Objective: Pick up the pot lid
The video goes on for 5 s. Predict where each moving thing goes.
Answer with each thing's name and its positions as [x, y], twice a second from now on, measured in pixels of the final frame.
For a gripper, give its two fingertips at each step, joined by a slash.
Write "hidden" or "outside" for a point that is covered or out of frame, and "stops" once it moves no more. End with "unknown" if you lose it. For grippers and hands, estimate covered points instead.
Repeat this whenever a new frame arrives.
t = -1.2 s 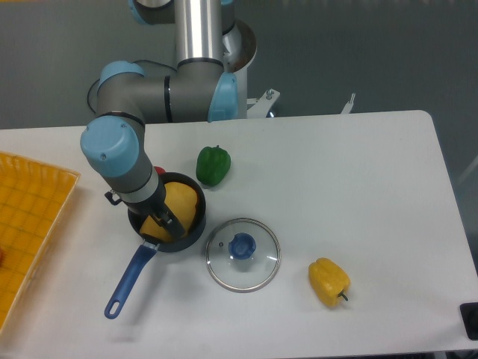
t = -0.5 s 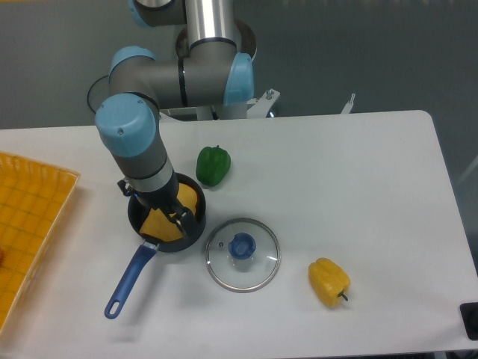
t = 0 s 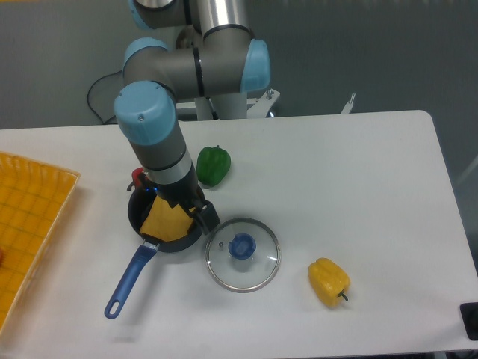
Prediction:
gripper: [208, 229]/[176, 205] [228, 227]/[202, 197] [262, 224]/[234, 196] [260, 240]/[226, 218] [261, 250]/[227, 229] [259, 255]/[226, 233] stops

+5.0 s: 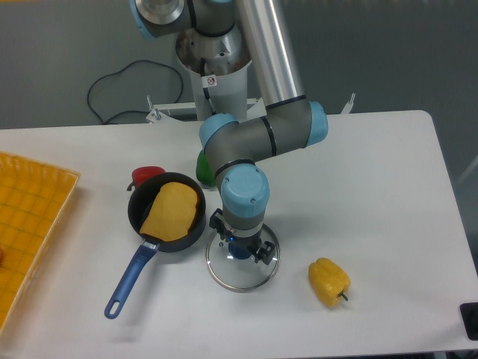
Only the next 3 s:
glass pot lid with blue knob: [243, 255] [243, 255] [244, 254] [245, 245] [234, 228] [221, 215] [220, 211]
gripper: [257, 258]/[226, 237] [254, 256]/[228, 239] [250, 255]/[235, 245] [253, 244]/[239, 231] [236, 228]/[224, 215] [222, 213]/[211, 199] [222, 209]/[211, 195]

